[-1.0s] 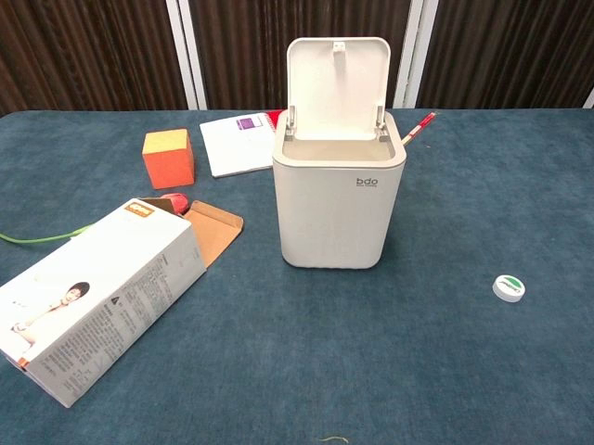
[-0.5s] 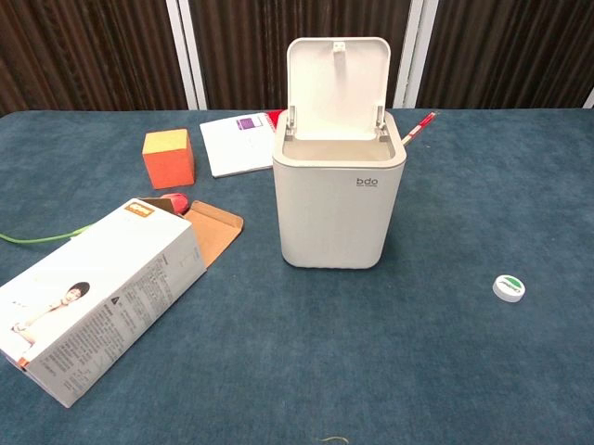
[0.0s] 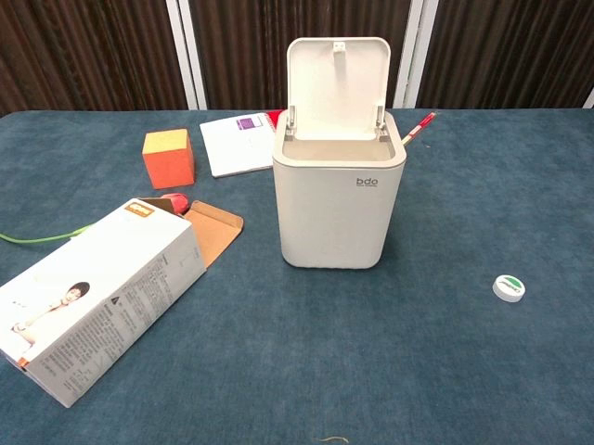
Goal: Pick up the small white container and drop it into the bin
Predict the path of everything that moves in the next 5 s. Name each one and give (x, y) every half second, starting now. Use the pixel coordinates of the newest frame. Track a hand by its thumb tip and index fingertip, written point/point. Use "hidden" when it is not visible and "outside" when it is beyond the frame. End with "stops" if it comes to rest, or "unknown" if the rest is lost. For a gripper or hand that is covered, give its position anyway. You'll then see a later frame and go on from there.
small white round container with green label: (509, 288) (509, 288) (509, 288) (510, 290) (506, 286) (524, 230) (492, 139) (412, 120) (391, 133) hidden hidden
black and silver robot hand: outside (578, 272)/(551, 228) (544, 301)/(521, 265) (522, 308)/(505, 276) (509, 301)/(500, 273) (524, 248)/(519, 213) (491, 159)/(489, 121) (413, 138)/(409, 103) (417, 140)/(402, 91) (488, 123)/(452, 27) outside

